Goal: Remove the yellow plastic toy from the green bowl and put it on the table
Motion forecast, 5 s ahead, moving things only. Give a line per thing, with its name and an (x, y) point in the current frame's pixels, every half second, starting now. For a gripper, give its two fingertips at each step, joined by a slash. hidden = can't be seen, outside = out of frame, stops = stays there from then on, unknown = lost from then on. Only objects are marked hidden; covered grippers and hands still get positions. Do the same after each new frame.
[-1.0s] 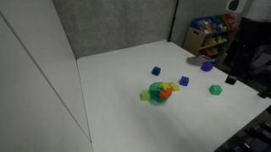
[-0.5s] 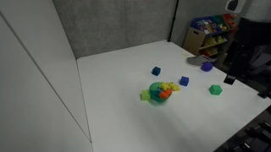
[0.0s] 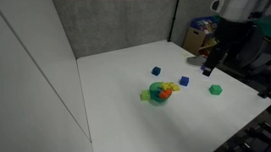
yellow spiky plastic toy: (165, 87) (165, 87) (165, 87) (165, 87) (165, 87) (165, 87) (165, 86) (164, 82) (164, 77) (182, 93) (199, 108)
gripper: (216, 64)/(207, 75) (202, 61)/(191, 68) (187, 66)/(177, 71) (176, 70)/(166, 75) (172, 75)/(163, 81) (169, 79)/(161, 86) (168, 83)/(162, 89) (165, 82)/(162, 86) (165, 75)/(162, 78) (180, 72)/(176, 75) (196, 72)/(187, 78)

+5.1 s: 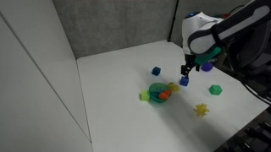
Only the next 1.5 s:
yellow spiky plastic toy: (202, 110) (207, 113) stops
gripper: (198, 71)/(188, 78) (207, 64)/(196, 71) (216, 57)/(203, 64) (225, 52)/(211, 57)

